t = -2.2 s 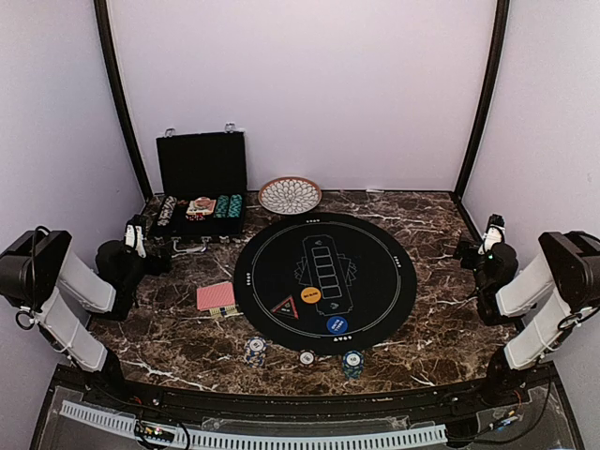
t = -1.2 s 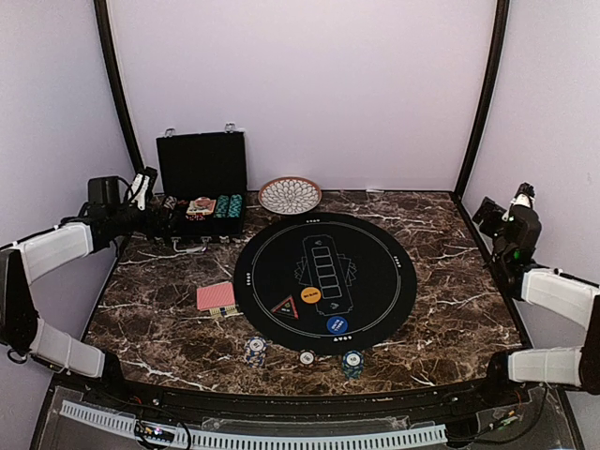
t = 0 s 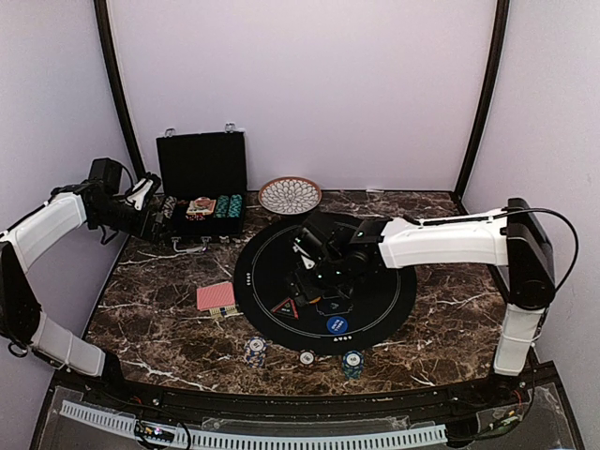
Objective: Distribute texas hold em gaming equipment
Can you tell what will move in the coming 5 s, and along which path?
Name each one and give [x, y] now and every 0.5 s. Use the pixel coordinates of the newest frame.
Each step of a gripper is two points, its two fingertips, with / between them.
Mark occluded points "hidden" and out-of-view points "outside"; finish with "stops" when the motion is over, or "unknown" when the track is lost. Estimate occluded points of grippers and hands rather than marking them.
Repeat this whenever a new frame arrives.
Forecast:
red and black triangular all-in marker: [285, 308] [285, 308] [285, 307] [277, 299] [264, 286] [257, 269] stops
orange big blind button: [310, 294] hidden hidden hidden [310, 294] [310, 294] [310, 294] hidden hidden [324, 292] hidden
right gripper: [300, 305]/[290, 288] [293, 317]/[282, 300] [294, 321]/[282, 304] [285, 317]/[272, 300] [270, 308]/[258, 290] [262, 289]/[254, 273] [282, 293]/[274, 276] [295, 310]/[288, 293] [300, 311]/[293, 293] [310, 301]/[304, 285] [315, 303]/[309, 288]

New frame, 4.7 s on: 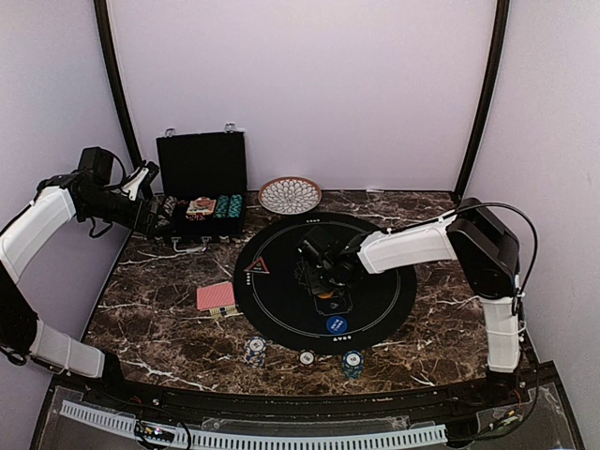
orange big blind button: [324, 292] hidden hidden hidden hidden hidden [321, 241] stops
blue small blind button: [337, 324] [337, 324] [337, 324] [337, 324] [337, 324] [337, 324] [337, 324] [337, 324] [339, 326] [358, 330] [359, 330]
right gripper: [316, 294]/[311, 281] [314, 311]/[308, 293] [316, 302]/[312, 287] [318, 281]/[314, 267] [316, 260]/[313, 247] [318, 266]/[313, 250] [325, 298]/[316, 280] [330, 329]/[319, 311] [333, 331]/[324, 314] [354, 335]/[342, 319] [356, 332]/[344, 316]

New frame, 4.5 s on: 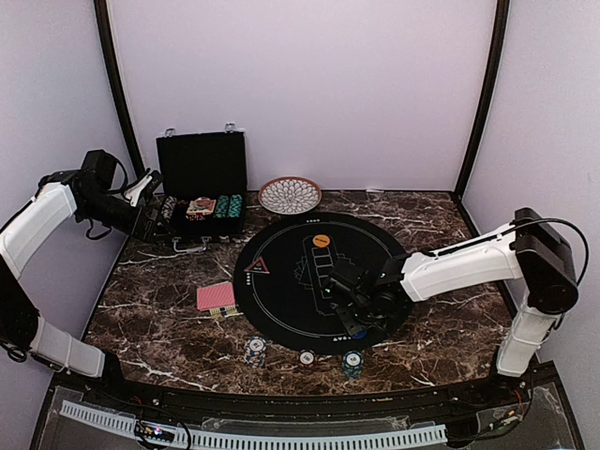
right gripper: [353, 335]/[342, 319] [356, 332]/[344, 316] [358, 330]/[346, 314] [356, 346]/[342, 330] [352, 372]/[337, 357] [354, 376]/[339, 361] [355, 378]/[342, 365] [357, 375]/[344, 362] [357, 331]/[346, 318] [351, 271]/[344, 260] [339, 256]/[334, 245]

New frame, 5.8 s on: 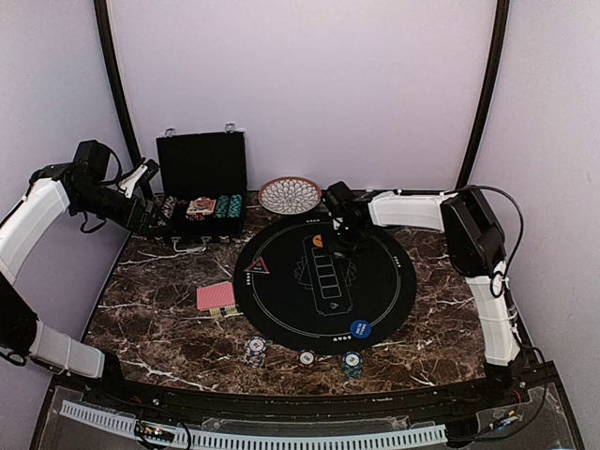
right gripper: [334, 258]/[328, 245] [334, 295]/[325, 279] [335, 352]/[322, 333] [349, 370]/[335, 355] [349, 374]/[336, 359] [349, 375]/[337, 361] [350, 375]/[340, 363] [350, 373]/[339, 361] [326, 339]/[317, 327] [279, 305]/[270, 291] [255, 292]/[249, 279]

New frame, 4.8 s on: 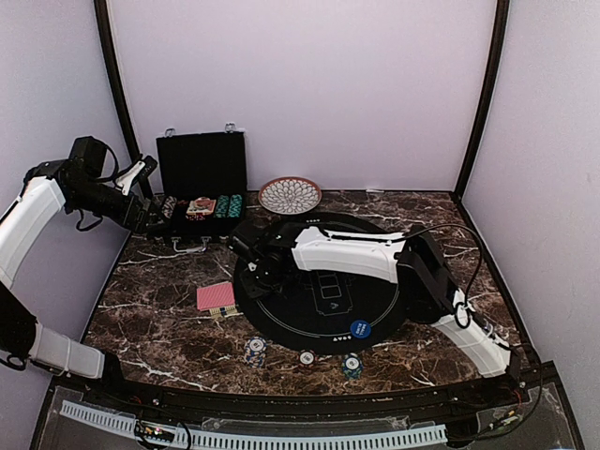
right gripper: [254, 297]/[247, 283] [256, 288]/[250, 276] [257, 287]/[251, 273] [281, 298]/[272, 282] [330, 338]/[318, 321] [350, 370]/[337, 355] [347, 375]/[334, 359] [347, 376]/[336, 362] [348, 377]/[339, 364] [348, 375]/[339, 362] [349, 361]/[340, 348]

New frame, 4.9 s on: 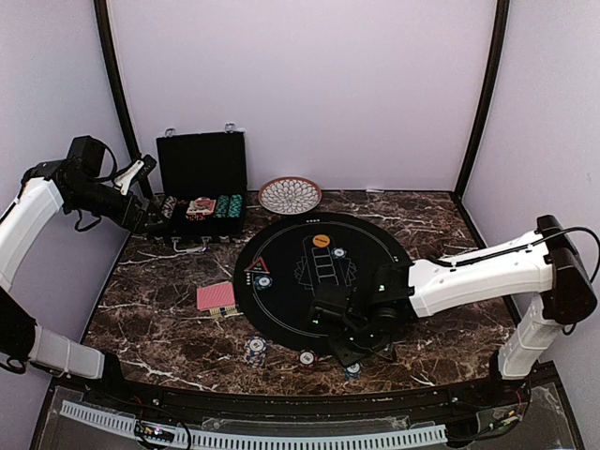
right gripper: [346, 366]/[337, 353] [361, 340]/[354, 328] [372, 320]/[367, 307] [370, 321]/[365, 308] [362, 326]/[355, 311] [321, 355]/[308, 338] [300, 374]/[284, 357] [302, 374]/[289, 362] [302, 374]/[291, 363] [310, 338]/[301, 327] [320, 300]/[312, 288]

